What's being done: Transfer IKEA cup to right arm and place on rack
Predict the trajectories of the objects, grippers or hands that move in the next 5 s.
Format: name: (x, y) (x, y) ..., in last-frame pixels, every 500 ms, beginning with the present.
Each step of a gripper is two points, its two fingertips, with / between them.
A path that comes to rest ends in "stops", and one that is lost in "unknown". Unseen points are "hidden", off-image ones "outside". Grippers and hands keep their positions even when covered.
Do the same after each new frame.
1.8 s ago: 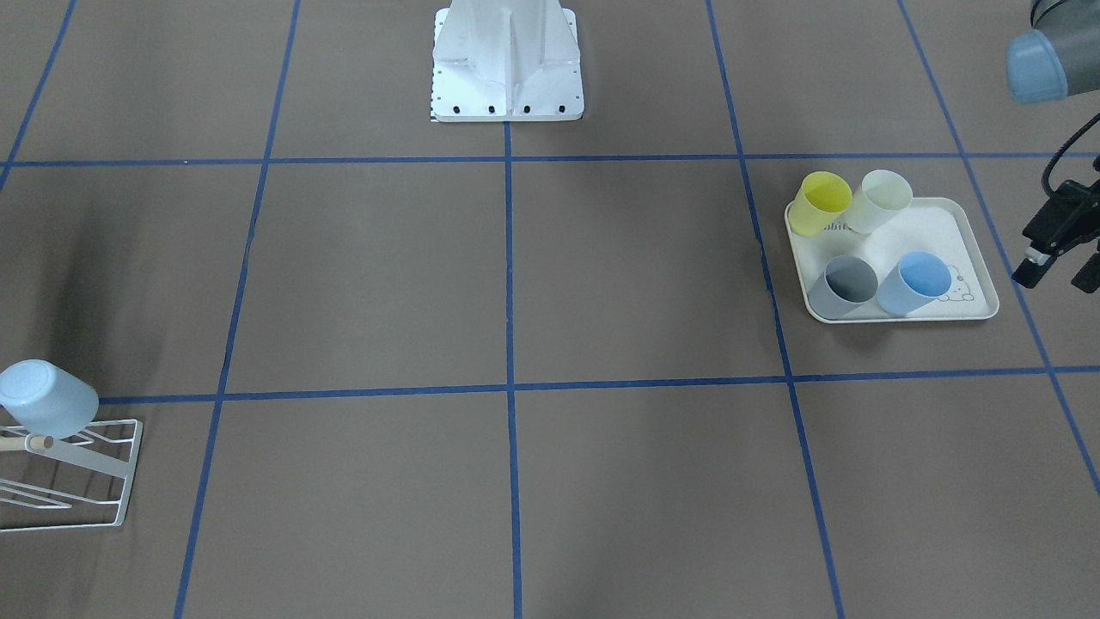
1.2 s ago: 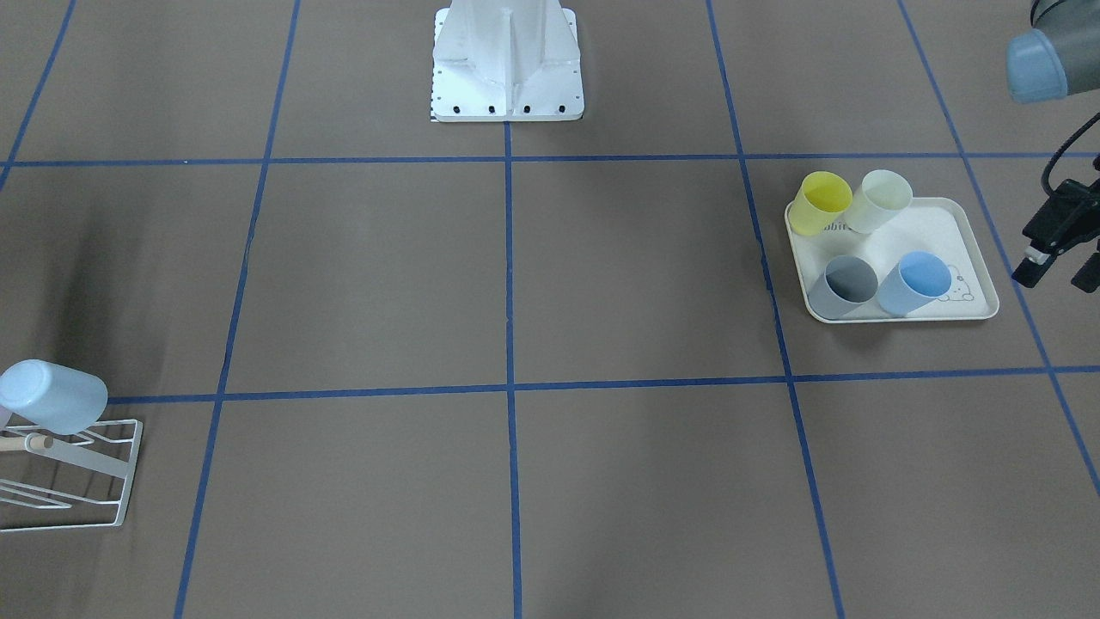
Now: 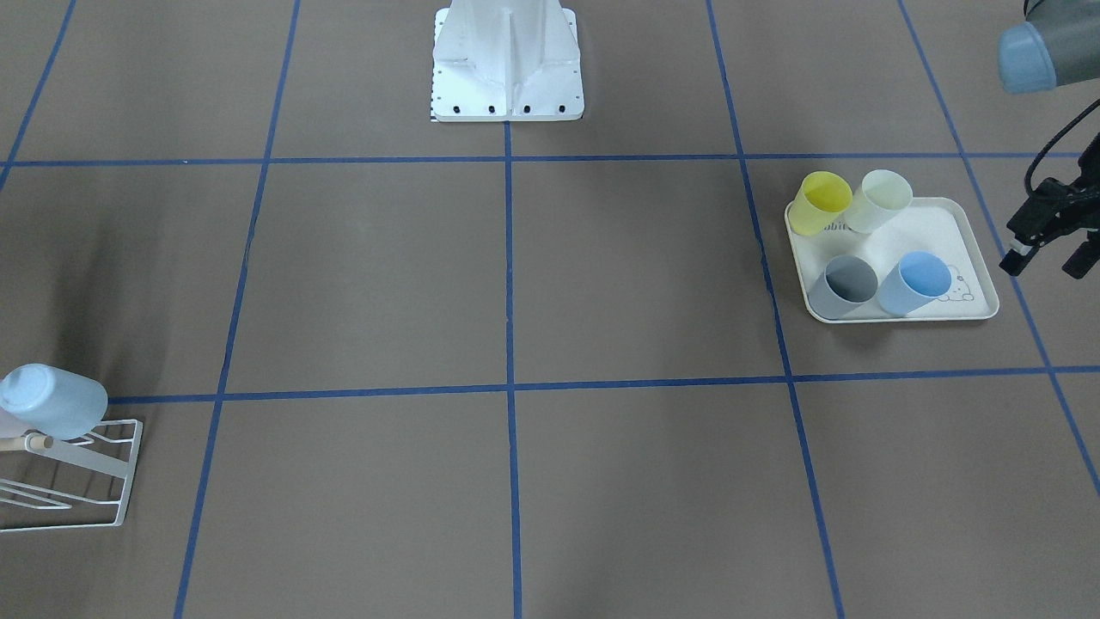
blue plastic cup: (914, 284) (914, 284) (914, 284) (914, 284) (914, 284) (930, 280) (983, 268) (920, 233) (753, 176) (647, 116) (569, 54)
robot's left gripper: (1068, 277)/(1010, 274) (1044, 252)/(984, 253) (1001, 255)/(947, 256) (974, 265)/(933, 265) (954, 273)/(920, 273) (930, 276)/(918, 275) (1005, 264)/(1003, 264) (967, 236)/(966, 236) (784, 177)/(783, 177) (613, 117)/(612, 116) (533, 42)/(533, 40)
robot's right gripper: outside outside outside outside outside (33, 247)/outside (83, 238)/(9, 253) (160, 232)/(92, 246) (260, 197)/(206, 216) (314, 119)/(276, 158) (328, 39)/(305, 97)

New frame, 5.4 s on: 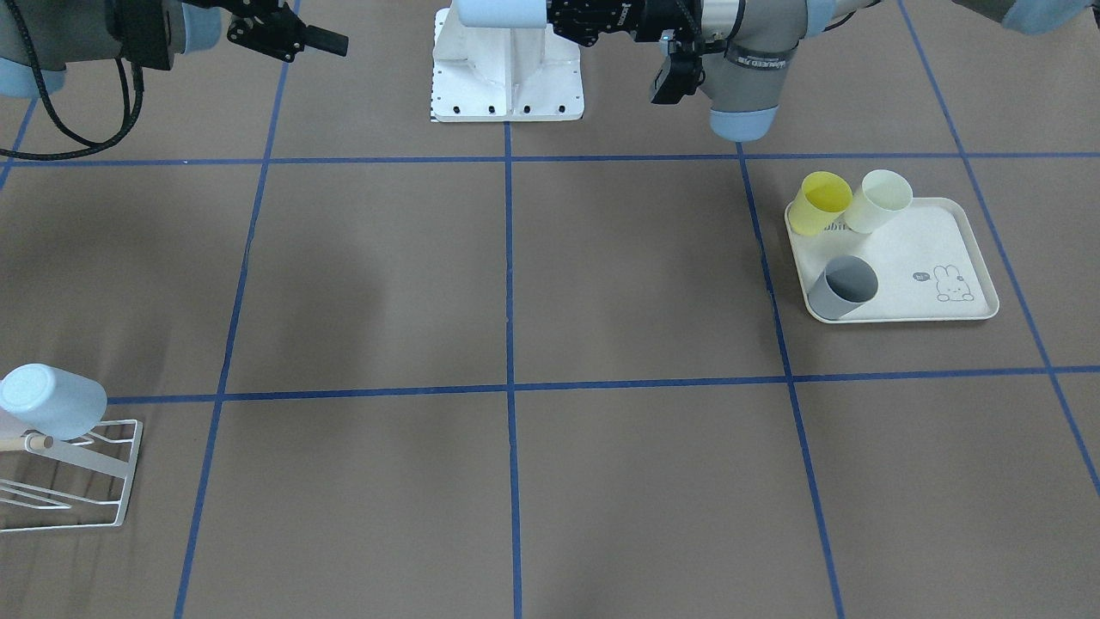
blue plastic cup: (505, 3) (504, 2) (503, 1) hidden hidden hidden hidden hidden hidden hidden (397, 40)
robot's left gripper: (513, 7)/(513, 6) outside outside outside outside outside outside outside outside outside (581, 85)/(604, 36)
robot's right gripper: outside/(349, 48) outside/(416, 14) outside outside outside outside outside outside outside outside (381, 26)/(382, 78)

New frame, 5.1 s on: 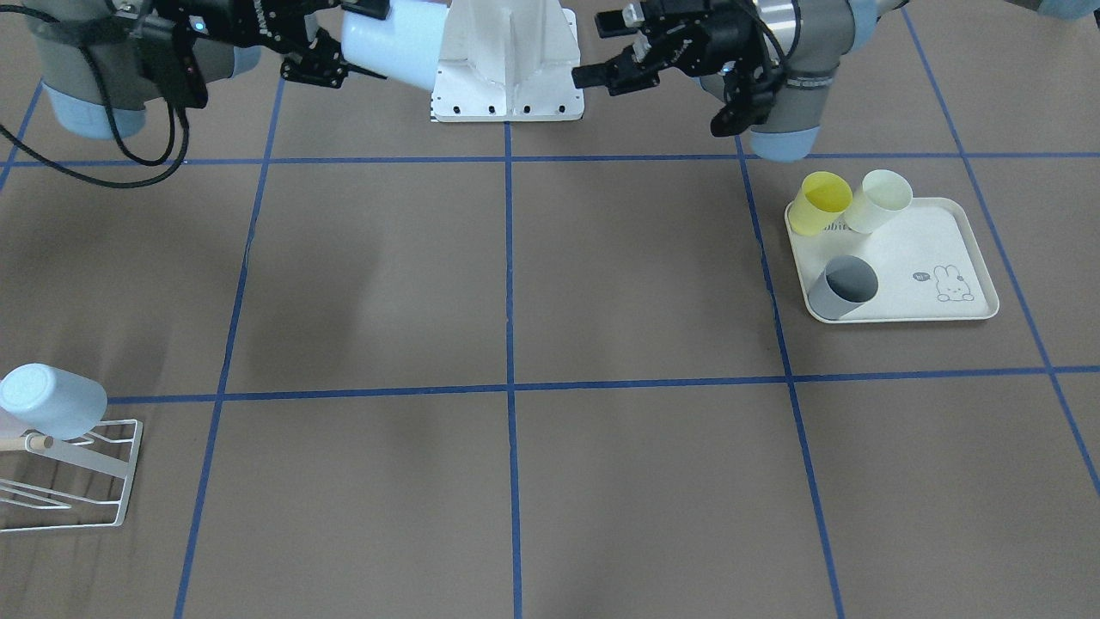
robot's left gripper: (614, 122)/(634, 76) (765, 232)/(757, 198) (874, 298)/(839, 278) (986, 325)/(921, 311) (1016, 321)/(945, 308) stops
robot's right gripper: (346, 63)/(343, 115) (132, 183)/(108, 226) outside outside outside outside outside outside outside outside outside

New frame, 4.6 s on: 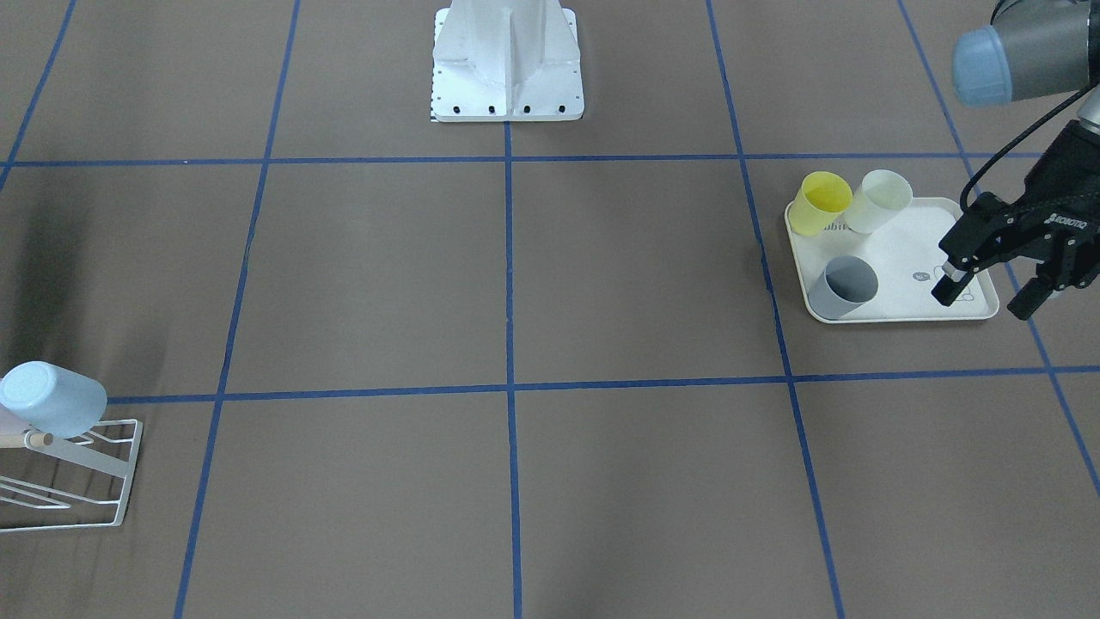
white plastic cup: (878, 201) (878, 201) (878, 201) (878, 201) (878, 201) (878, 201) (878, 201) (878, 201) (892, 200) (918, 197) (942, 194)
robot's left gripper: (1013, 315)/(942, 301) (1013, 315)/(942, 301) (1018, 309)/(947, 296) (1034, 278)/(963, 268) (1016, 228)/(955, 228) (951, 214)/(893, 212) (948, 195)/(891, 195) (942, 192)/(886, 192) (926, 198)/(889, 199) (913, 196)/(911, 196) (969, 191)/(968, 191)

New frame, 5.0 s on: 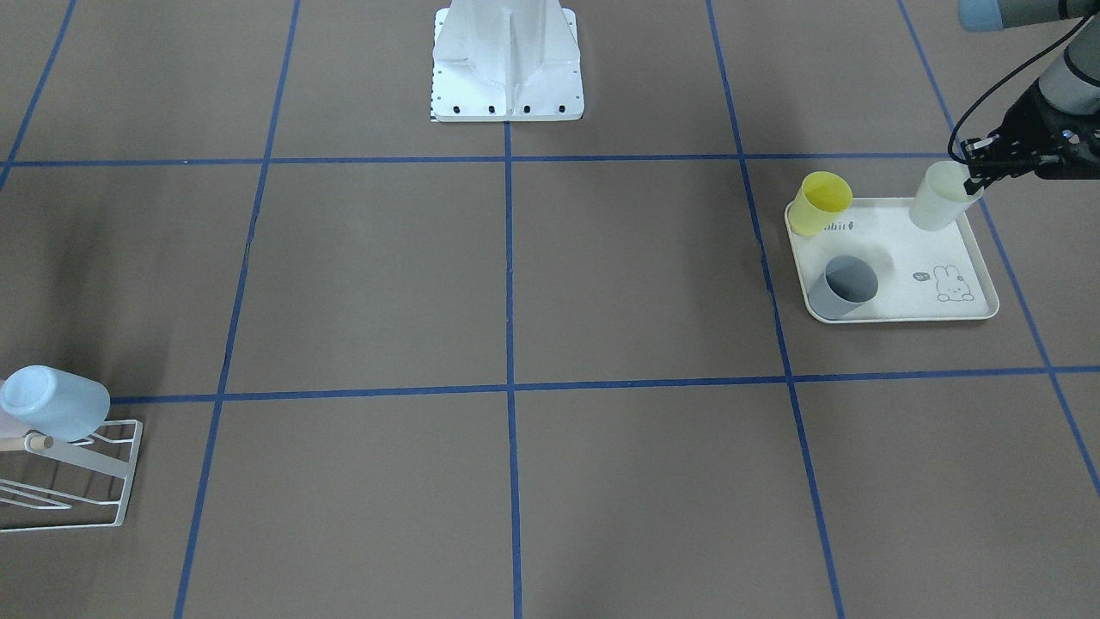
white plastic cup: (944, 194) (829, 181) (715, 167) (635, 133) (590, 81) (545, 29) (539, 19) (532, 8) (527, 0) stops
robot's left gripper: (970, 191)/(968, 191) (919, 197)/(918, 197) (781, 176)/(780, 176) (630, 136)/(628, 136) (589, 113)/(588, 113) (566, 36)/(566, 35) (553, 4)/(553, 3) outside stops
robot's right gripper: outside (36, 291)/outside (171, 244)/(106, 257) (325, 155)/(281, 182) (415, 63)/(397, 109) outside/(435, 57) outside/(460, 21) outside/(478, 6) outside outside/(501, 0) outside/(502, 3)

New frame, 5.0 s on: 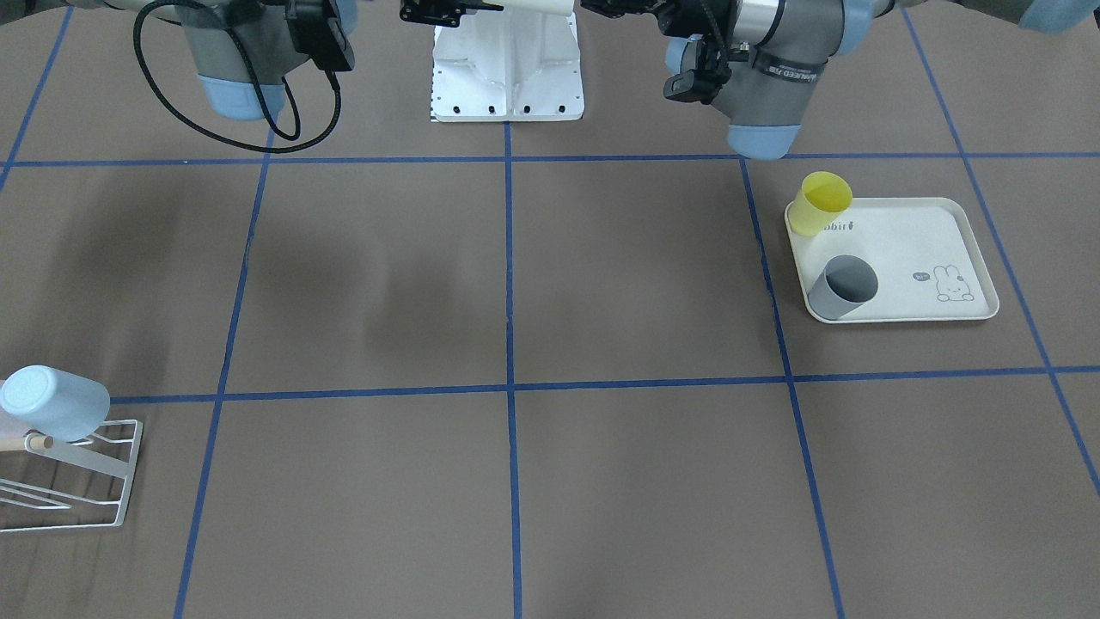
white plastic cup: (526, 0) (526, 0) (526, 0) (494, 27) (431, 80) (368, 133) (245, 238) hidden hidden hidden hidden
robot's left gripper: outside outside outside outside (709, 122)/(731, 84) (863, 212)/(847, 181) (953, 265)/(917, 246) (1026, 303)/(973, 295) (1033, 303)/(979, 303) (1030, 294)/(974, 294) (1029, 287)/(973, 285)
robot's right gripper: outside/(502, 2) outside/(504, 6) outside outside (441, 1)/(445, 49) (364, 90)/(364, 134) (245, 210)/(224, 244) (111, 325)/(62, 346) outside outside outside

